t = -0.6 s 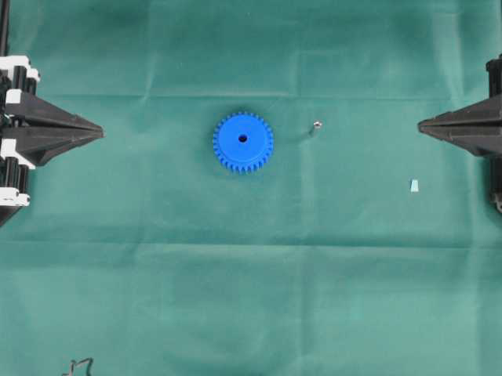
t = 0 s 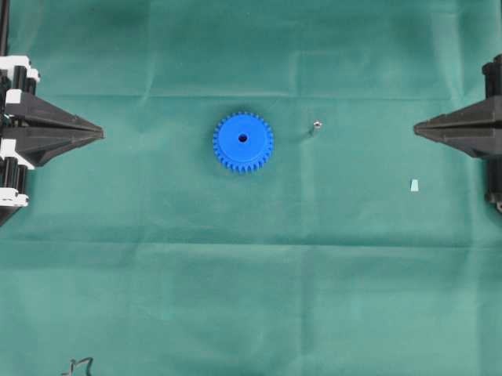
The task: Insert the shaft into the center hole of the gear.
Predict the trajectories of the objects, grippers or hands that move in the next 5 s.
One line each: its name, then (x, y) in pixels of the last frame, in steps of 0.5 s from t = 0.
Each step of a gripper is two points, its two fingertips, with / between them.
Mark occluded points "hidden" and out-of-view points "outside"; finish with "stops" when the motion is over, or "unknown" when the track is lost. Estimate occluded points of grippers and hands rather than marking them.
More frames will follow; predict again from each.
small metal shaft: (315, 128) (315, 128) (315, 128) (315, 128) (315, 128) (304, 125) (284, 118) (254, 118) (232, 125) (234, 127) (245, 124)
right gripper: (414, 127)/(414, 132) (369, 121)/(366, 140) (323, 116)/(319, 149) (313, 111)/(308, 143) (312, 120)/(310, 133) (301, 118)/(299, 128) (280, 112)/(278, 122) (248, 112)/(247, 123) (226, 119)/(226, 130) (228, 121)/(228, 132) (238, 118)/(238, 129)

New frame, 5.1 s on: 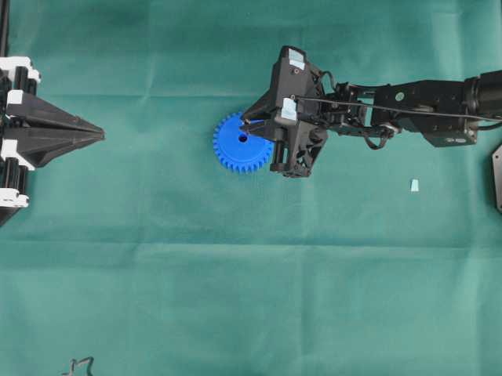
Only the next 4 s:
small metal shaft: (247, 124) (244, 126) (241, 129) (238, 131) (236, 134) stops
right gripper: (241, 117)/(240, 128) (238, 120)/(237, 131) (235, 123)/(234, 134) (232, 126)/(231, 136) (229, 127)/(228, 138) (230, 127)/(227, 142) (232, 125)/(227, 151) (242, 102)/(237, 144) (267, 83)/(264, 133)

